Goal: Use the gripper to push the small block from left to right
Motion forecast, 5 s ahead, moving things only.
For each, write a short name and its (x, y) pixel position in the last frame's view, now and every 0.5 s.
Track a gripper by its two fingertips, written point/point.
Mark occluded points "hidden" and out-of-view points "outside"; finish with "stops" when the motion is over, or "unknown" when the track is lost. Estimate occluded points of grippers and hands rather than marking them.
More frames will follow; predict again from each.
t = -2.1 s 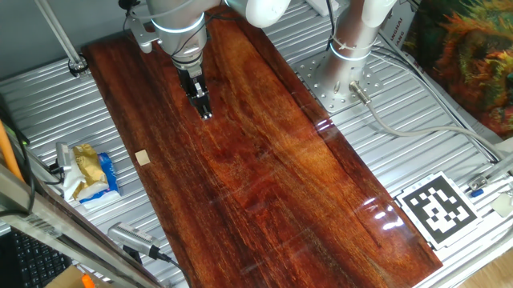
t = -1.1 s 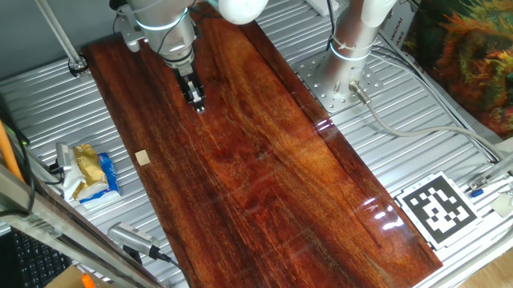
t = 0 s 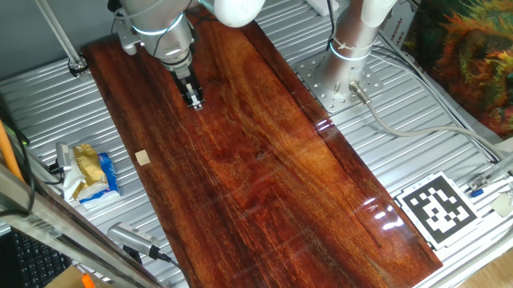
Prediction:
gripper: (198, 107)/(198, 107) (185, 110)/(185, 110) (160, 126)/(160, 126) (143, 136)/(143, 136) (133, 146)/(133, 146) (126, 151)/(126, 151) (121, 154)/(121, 154) (116, 159)/(116, 159) stops

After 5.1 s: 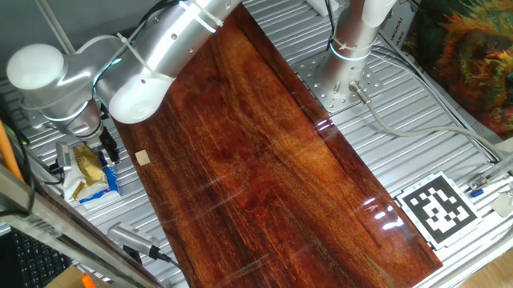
small wooden block: (143, 158) (143, 158) (143, 158) (143, 158) (143, 157) (145, 157) (147, 156) (149, 156) (151, 155) (155, 152) (159, 150)
gripper: (117, 162)/(117, 162) (116, 162)/(116, 162) (118, 162)/(118, 162) (122, 166)/(122, 166) (130, 162)/(130, 162) (135, 161)/(135, 161) (140, 160)/(140, 160) (141, 166)/(141, 166) (143, 163)/(143, 163) (148, 159)/(148, 159) (151, 156)/(151, 156)

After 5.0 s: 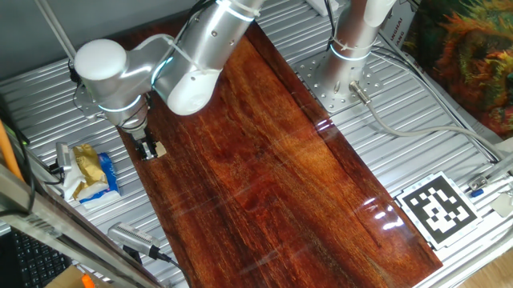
small wooden block: (159, 150) (167, 145) (172, 142) (178, 140) (184, 138) (191, 136) (201, 132) (209, 129) (213, 127) (217, 125) (218, 124)
gripper: (152, 155)/(152, 155) (160, 150)/(160, 150) (165, 147)/(165, 147) (171, 142)/(171, 142) (176, 141)/(176, 141) (184, 141)/(184, 141) (194, 138)/(194, 138) (203, 136)/(203, 136) (210, 133)/(210, 133) stops

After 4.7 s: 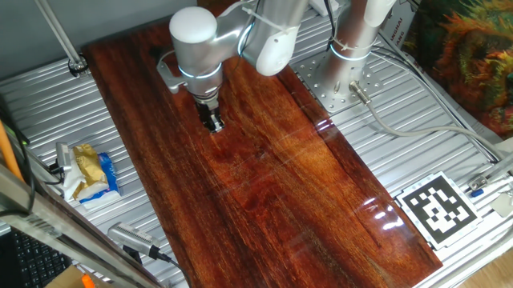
small wooden block: (218, 124) (219, 124) (220, 122) (221, 121) (221, 121) (223, 120) (226, 119) (228, 118) stops
gripper: (211, 132)/(211, 132) (211, 132)/(211, 132) (213, 130)/(213, 130) (212, 123)/(212, 123) (213, 124)/(213, 124) (213, 124)/(213, 124) (219, 124)/(219, 124) (222, 123)/(222, 123) (222, 120)/(222, 120) stops

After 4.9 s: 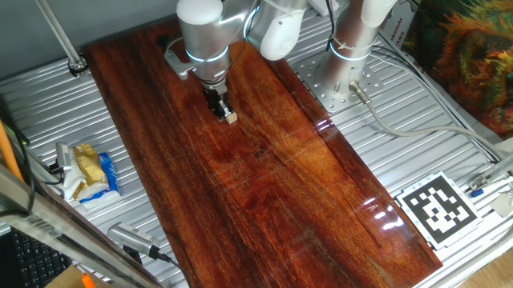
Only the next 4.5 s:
gripper: (220, 120)/(220, 120) (210, 116)/(210, 116) (198, 108)/(198, 108) (186, 102)/(186, 102) (185, 101)/(185, 101) (185, 101)/(185, 101) (184, 101)/(184, 101) (185, 101)/(185, 101) (174, 103)/(174, 103) (174, 103)/(174, 103)

